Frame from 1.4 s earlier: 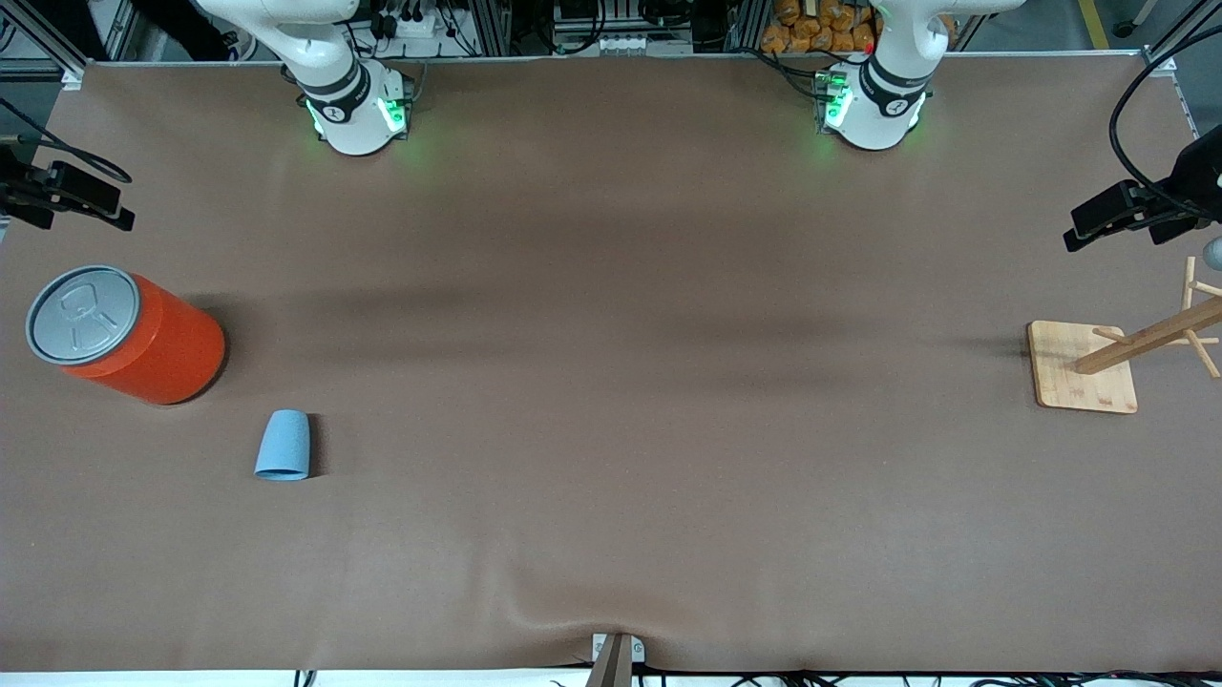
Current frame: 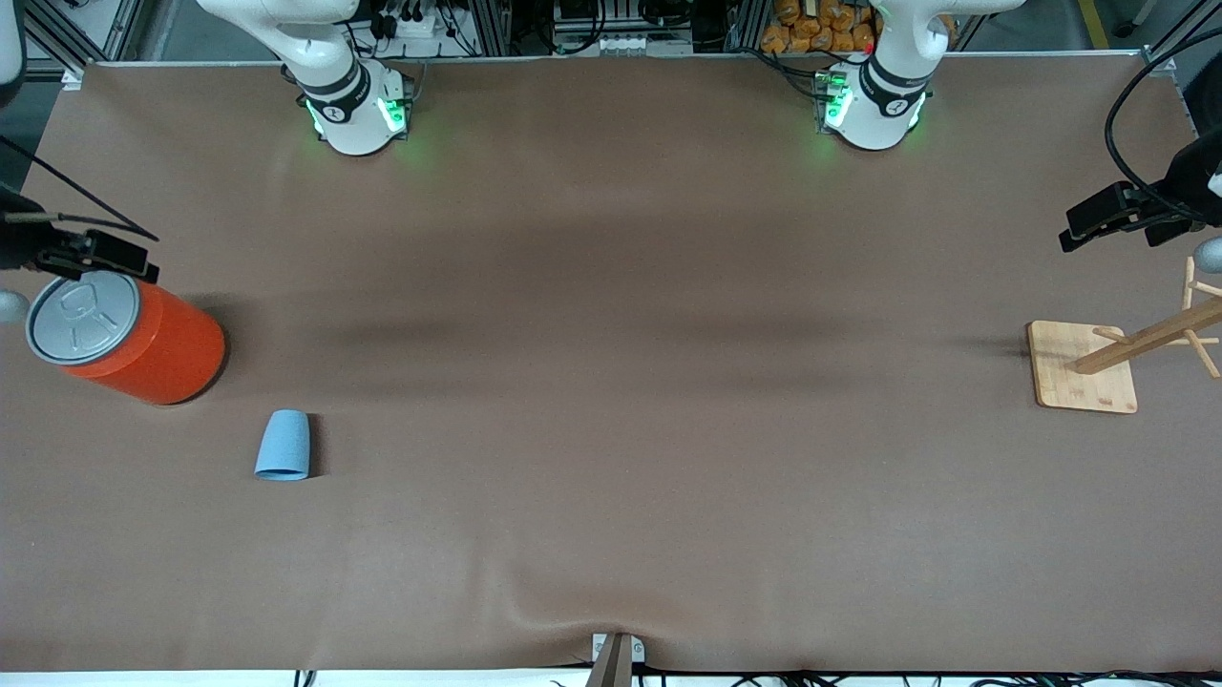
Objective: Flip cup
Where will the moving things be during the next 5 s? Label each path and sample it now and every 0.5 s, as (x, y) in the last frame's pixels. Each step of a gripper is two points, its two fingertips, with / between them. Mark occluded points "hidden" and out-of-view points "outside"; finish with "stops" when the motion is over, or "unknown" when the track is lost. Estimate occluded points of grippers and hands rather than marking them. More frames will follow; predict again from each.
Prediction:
light blue cup: (284, 445) (284, 445) (284, 445) (284, 445) (284, 445) (284, 445) (284, 445) (284, 445) (283, 454) (327, 463) (425, 445)
robot's right gripper: (85, 274)/(154, 277) (129, 345)/(194, 347) (193, 418)/(252, 417) (226, 426)/(280, 423) (243, 439)/(295, 430) (253, 446)/(303, 437) (260, 450)/(309, 440) (269, 450)/(309, 442) (268, 457)/(307, 443) (292, 479)/(328, 449) (407, 475)/(423, 431)

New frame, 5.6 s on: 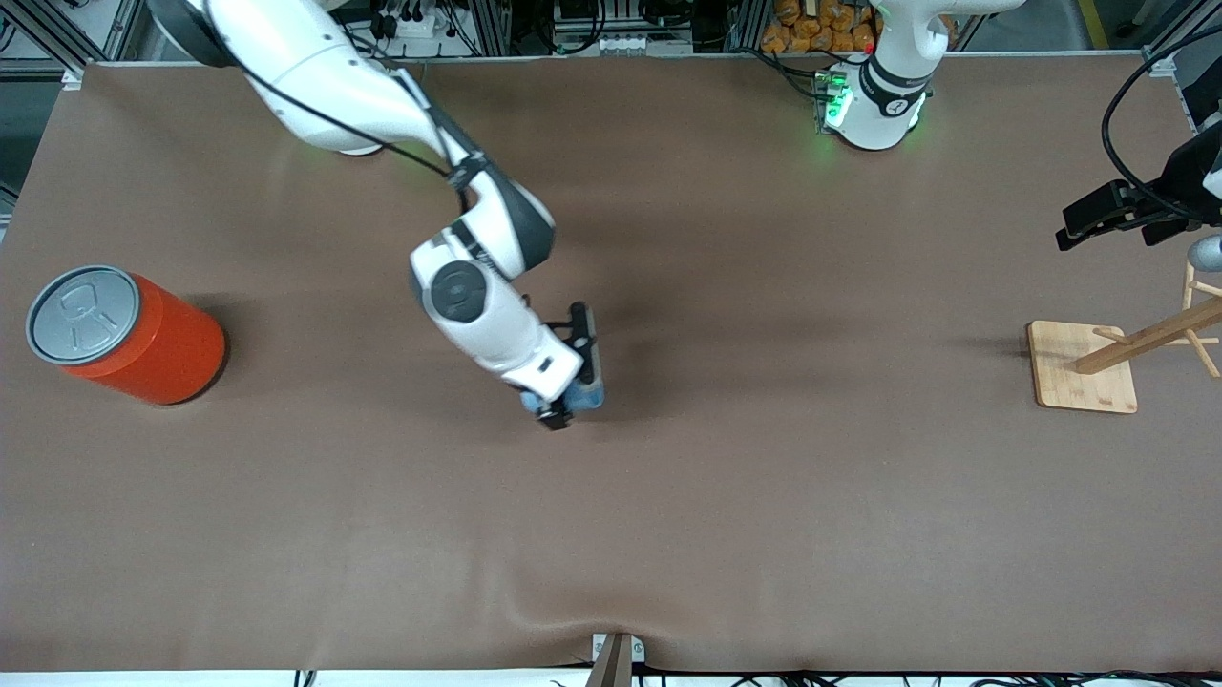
light blue cup: (565, 397) (606, 376) stops
robot's left gripper: (1062, 244)/(1141, 239) (1062, 244)/(1141, 239) (1061, 244)/(1140, 239) (1060, 245)/(1140, 239) (1060, 245)/(1139, 239) (1059, 245)/(1138, 239) (1054, 244)/(1133, 240) (980, 252)/(1049, 255) (839, 306)/(891, 314) (750, 351)/(790, 354) (681, 370)/(711, 372)
robot's right gripper: (567, 416)/(562, 374) (615, 392)/(603, 356) (619, 395)/(607, 360) (616, 396)/(607, 359) (617, 398)/(606, 354) (614, 379)/(603, 332) (517, 399)/(533, 343) (310, 432)/(365, 384) (101, 372)/(182, 343) (7, 281)/(97, 266) outside/(72, 237)

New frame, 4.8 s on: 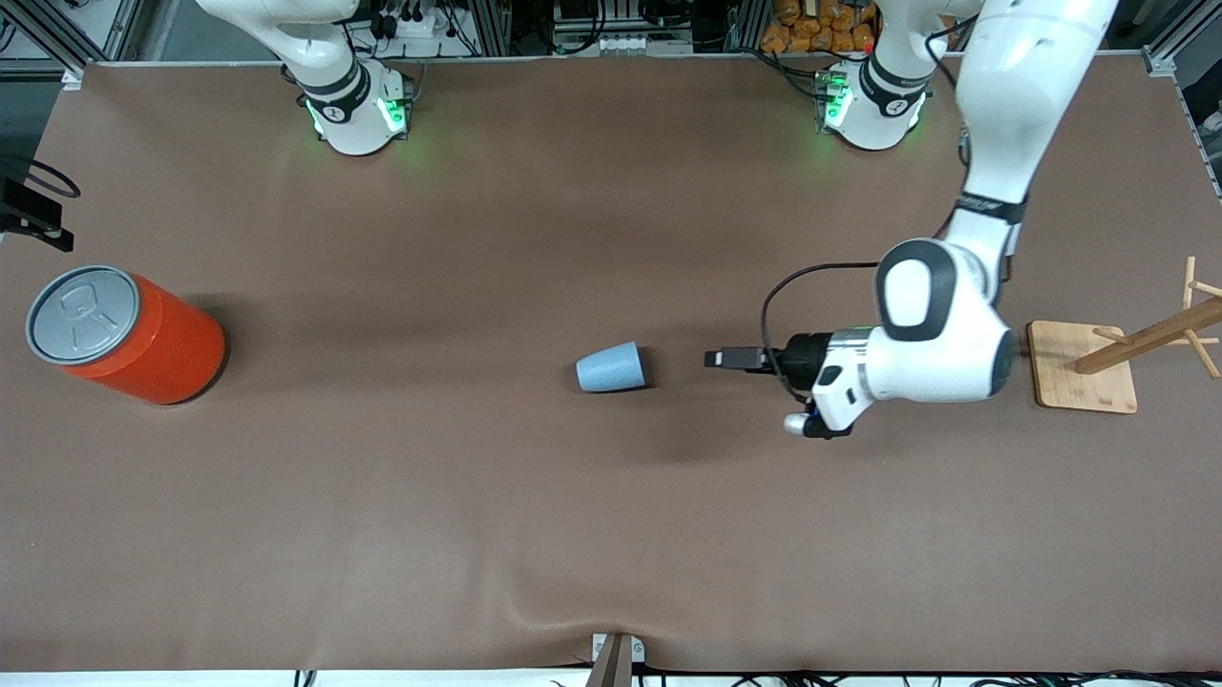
light blue cup: (611, 368) (611, 368) (611, 368) (611, 368) (611, 368) (623, 367) (635, 365) (689, 368) (807, 376) (893, 382) (890, 381)
robot's left gripper: (708, 359)/(744, 362) (661, 368)/(685, 368) (625, 360)/(649, 357) (615, 363)/(638, 360) (605, 370)/(622, 369) (615, 377)/(616, 376) (614, 375)/(616, 375) (666, 364)/(669, 364) (802, 373)/(804, 373) (884, 386)/(887, 386) (901, 390)/(904, 389)
robot's right gripper: outside/(70, 245) (23, 225)/(100, 223) (59, 211)/(133, 211) (82, 243)/(155, 242) (43, 240)/(116, 244) (41, 240)/(114, 244) (50, 242)/(124, 244) (39, 241)/(120, 238) (62, 231)/(137, 233) stops

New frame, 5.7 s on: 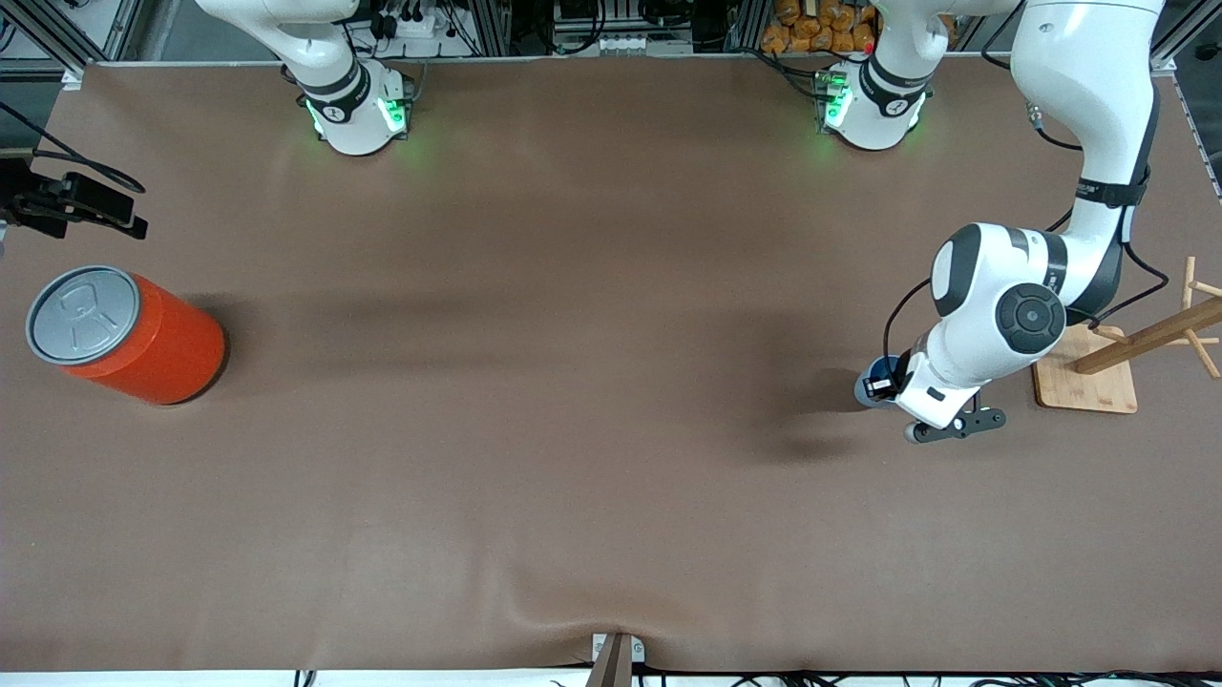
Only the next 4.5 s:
robot's left gripper: (876, 396)/(891, 393) (876, 409)/(924, 399) (896, 416)/(954, 404) (934, 403)/(998, 394) (982, 297)/(1057, 288) (1046, 234)/(1127, 226) (1044, 239)/(1124, 232) (1060, 237)/(1142, 235) stops

